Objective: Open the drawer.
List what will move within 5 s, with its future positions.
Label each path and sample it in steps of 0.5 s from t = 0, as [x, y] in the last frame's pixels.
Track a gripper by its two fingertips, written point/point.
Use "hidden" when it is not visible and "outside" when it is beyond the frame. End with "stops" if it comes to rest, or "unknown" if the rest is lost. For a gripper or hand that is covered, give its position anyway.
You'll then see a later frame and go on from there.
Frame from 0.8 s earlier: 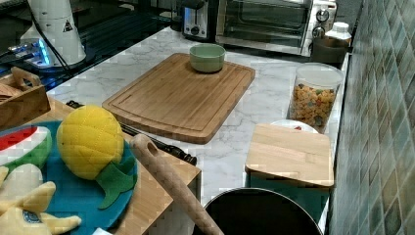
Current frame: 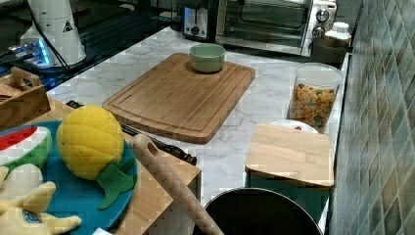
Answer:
wooden drawer with black handle: [89, 173] [89, 173] [89, 173] [89, 173] [89, 173] [89, 173] [89, 173] [89, 173] [89, 173] [107, 158] [125, 143]
black robot gripper: outside [204, 44]/[236, 36] [168, 85]/[203, 76] [139, 118]/[176, 108] [138, 118]/[172, 111] [133, 122]/[168, 117] [124, 129]/[162, 126] [117, 133]/[155, 133] [109, 136]/[147, 138] [128, 122]/[165, 125] [147, 109]/[183, 111]

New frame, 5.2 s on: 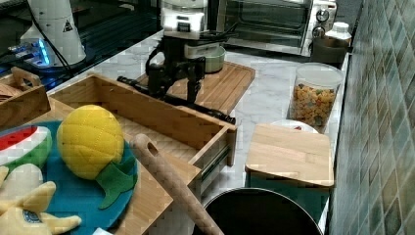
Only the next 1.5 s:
wooden drawer with black handle: [132, 137] [142, 130] [151, 124] [159, 118]
black robot gripper: [155, 104]/[191, 106] [164, 98]/[199, 101] [173, 92]/[207, 96] [180, 87]/[213, 92]

